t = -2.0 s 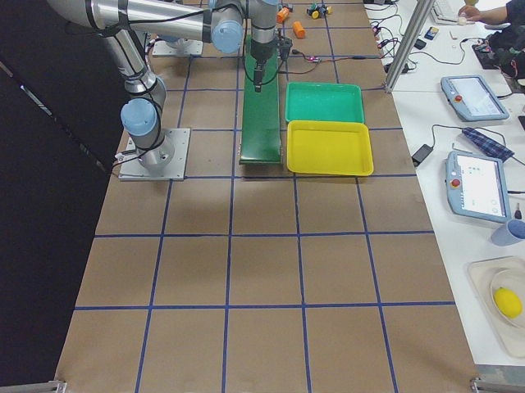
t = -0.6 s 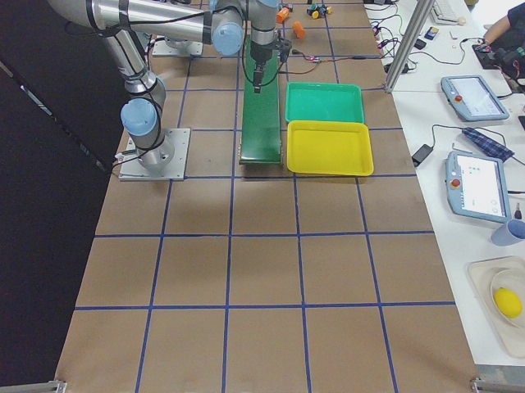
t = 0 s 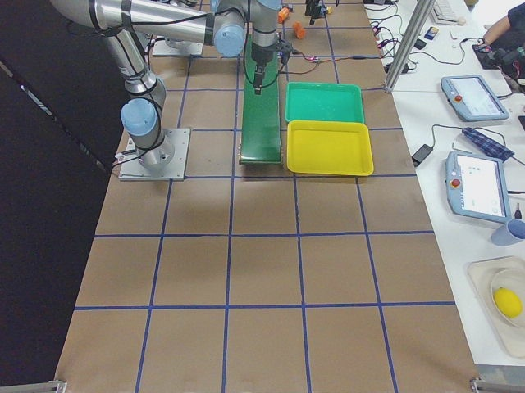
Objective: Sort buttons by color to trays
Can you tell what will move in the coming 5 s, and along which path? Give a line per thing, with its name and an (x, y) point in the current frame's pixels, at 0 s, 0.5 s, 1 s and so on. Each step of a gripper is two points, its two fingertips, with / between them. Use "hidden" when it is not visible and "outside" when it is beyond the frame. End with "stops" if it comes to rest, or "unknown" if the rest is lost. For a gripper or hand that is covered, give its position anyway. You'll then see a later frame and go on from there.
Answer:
plain orange cylinder: (299, 29) (299, 29) (299, 29) (298, 29) (298, 29) (297, 28) (293, 24) (289, 20) hidden hidden hidden
robot's left gripper: (308, 17)/(312, 26) (305, 18)/(304, 27) (305, 21)/(298, 28) (306, 25)/(298, 31) (302, 30)/(296, 35) (304, 27)/(299, 31) (303, 22)/(299, 26) (294, 21)/(289, 23) (279, 31)/(272, 33) (272, 38)/(265, 40) (279, 27)/(266, 33)

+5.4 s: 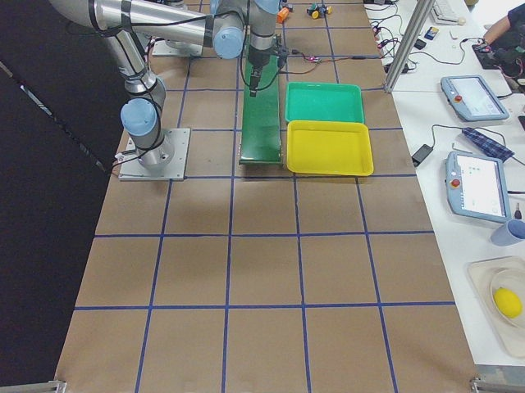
plain orange cylinder: hidden hidden hidden hidden (263, 67) (263, 68) (263, 70) (263, 72) (263, 74) (263, 76) (262, 79)
robot's left gripper: (285, 5)/(277, 12) outside/(288, 4) (287, 3)/(291, 11) (283, 8)/(288, 16) (282, 13)/(286, 20) (282, 12)/(285, 16) (285, 11)/(289, 16) (281, 27)/(287, 32) (270, 35)/(277, 40) (267, 36)/(276, 42) (274, 14)/(286, 22)

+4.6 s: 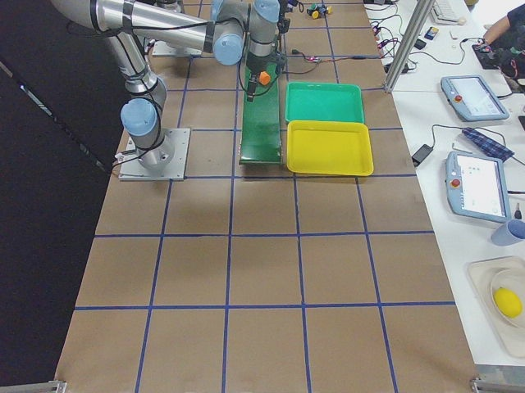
plain orange cylinder: (262, 77) (262, 79) (262, 81) (262, 84) (262, 87) (261, 89) (261, 92) (260, 94) (260, 97) (260, 100) (260, 103)
orange cylinder with white print: hidden hidden hidden hidden (264, 53) (264, 55) (263, 57) (263, 60) (262, 62) (262, 65) (262, 67)
green push button: (312, 10) (312, 10) (312, 10) (312, 10) (312, 10) (312, 10) (312, 10) (312, 10) (305, 16) (291, 28) (276, 40)
robot's left gripper: (268, 33)/(278, 40) (277, 6)/(289, 15) outside/(293, 2) (289, 2)/(292, 10) (289, 8)/(290, 13) (287, 4)/(288, 7) (285, 16)/(285, 20) (274, 32)/(274, 37) (276, 32)/(277, 39) (296, 5)/(299, 14) outside/(317, 4)
robot's right gripper: (254, 86)/(249, 101) (254, 86)/(249, 101) (255, 85)/(251, 100) (258, 77)/(254, 92) (257, 76)/(252, 91) (255, 76)/(251, 90) (255, 75)/(250, 90) (256, 75)/(251, 90) (249, 71)/(244, 86) (245, 65)/(239, 80) (242, 63)/(237, 78)

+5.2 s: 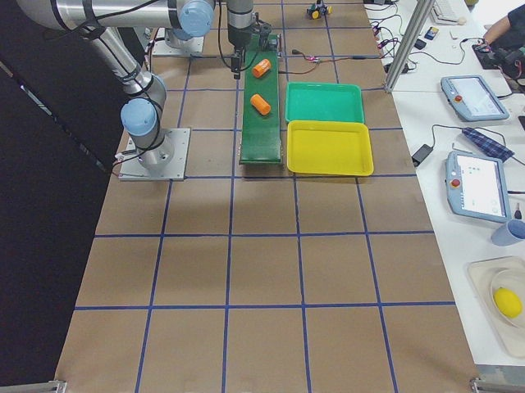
plain orange cylinder: (260, 104) (260, 107) (260, 110) (260, 113) (260, 116) (260, 119) (261, 122) (261, 124) (262, 127) (262, 130) (262, 132)
orange cylinder with white print: (262, 68) (261, 70) (261, 73) (261, 75) (261, 78) (261, 80) (261, 82) (261, 85) (261, 87) (261, 90) (261, 93)
green push button: (272, 44) (271, 46) (271, 48) (271, 51) (270, 53) (270, 55) (270, 58) (270, 60) (270, 62) (269, 65) (269, 67)
robot's left gripper: outside/(319, 6) (316, 3)/(319, 11) (315, 5)/(318, 13) (316, 9)/(317, 13) (313, 4)/(313, 6) (298, 11)/(299, 14) (278, 25)/(279, 29) (269, 29)/(269, 33) (266, 31)/(267, 37) (279, 12)/(281, 22) outside/(302, 1)
robot's right gripper: (242, 63)/(237, 78) (243, 63)/(238, 79) (243, 63)/(237, 79) (243, 63)/(238, 79) (244, 65)/(238, 80) (244, 66)/(238, 81) (244, 66)/(238, 81) (242, 69)/(237, 84) (241, 71)/(236, 86) (248, 74)/(243, 89) (258, 74)/(254, 90)

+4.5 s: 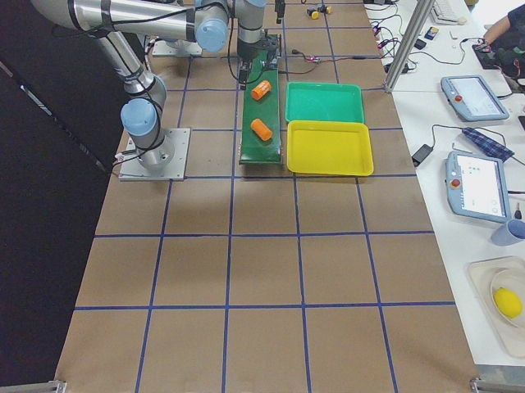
plain orange cylinder: (262, 129) (262, 132) (262, 135) (262, 138) (262, 141) (262, 144) (262, 147) (268, 148) (271, 150) (271, 153) (271, 159)
orange cylinder with white print: (261, 90) (261, 92) (261, 95) (261, 97) (261, 99) (261, 102) (261, 105) (261, 108) (261, 111) (261, 114) (261, 117)
green push button: (269, 65) (269, 67) (268, 69) (268, 72) (268, 74) (268, 76) (268, 78) (271, 76) (280, 72) (296, 69) (310, 73)
robot's left gripper: (277, 14)/(279, 24) outside/(301, 1) outside/(315, 3) (318, 4)/(322, 12) (317, 7)/(320, 15) (316, 7)/(319, 15) (314, 7)/(317, 15) (312, 11)/(316, 18) (309, 7)/(312, 13) (298, 12)/(298, 18) (279, 26)/(277, 33)
robot's right gripper: (248, 73)/(242, 89) (257, 74)/(253, 90) (265, 69)/(263, 84) (271, 63)/(271, 78) (269, 62)/(270, 76) (268, 66)/(269, 80) (266, 72)/(268, 86) (266, 78)/(267, 85) (278, 70)/(279, 76) (299, 70)/(300, 77) (309, 77)/(311, 84)

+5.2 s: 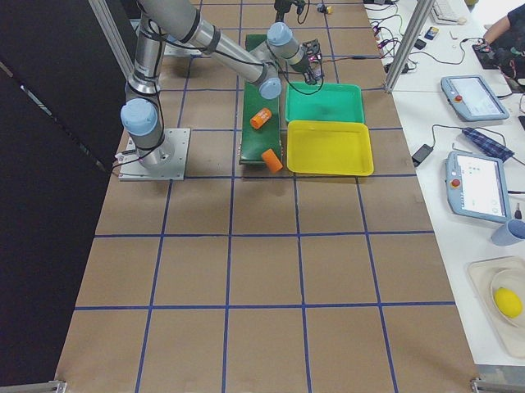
plain orange cylinder: (272, 160) (277, 187) (281, 205) (283, 206) (285, 207) (285, 207) (281, 204) stops
orange cylinder with white print: (261, 118) (260, 121) (260, 124) (260, 127) (259, 130) (259, 133) (259, 137) (259, 140) (259, 143) (259, 146) (259, 149)
green push button: (315, 74) (317, 86) (319, 94) (319, 94) (319, 94) (319, 94) (319, 94) (319, 94) (319, 94) hidden hidden
yellow push button: hidden hidden hidden hidden (261, 77) (261, 78) (262, 79) (263, 80) (294, 90) (309, 104) (316, 120)
robot's left gripper: (277, 31)/(275, 39) (273, 37)/(272, 46) (286, 18)/(286, 27) outside/(313, 5) outside/(324, 7) (324, 4)/(323, 12) (323, 12)/(322, 16) (320, 11)/(320, 14) (299, 17)/(300, 21) (279, 29)/(281, 34) (269, 38)/(271, 42)
robot's right gripper: (313, 77)/(315, 84) (314, 74)/(318, 85) (303, 64)/(308, 81) (282, 63)/(283, 79) (273, 63)/(273, 79) (267, 68)/(268, 83) (264, 74)/(265, 88) (263, 78)/(263, 85) (290, 82)/(289, 90) (322, 119)/(322, 126) (327, 142)/(326, 149)

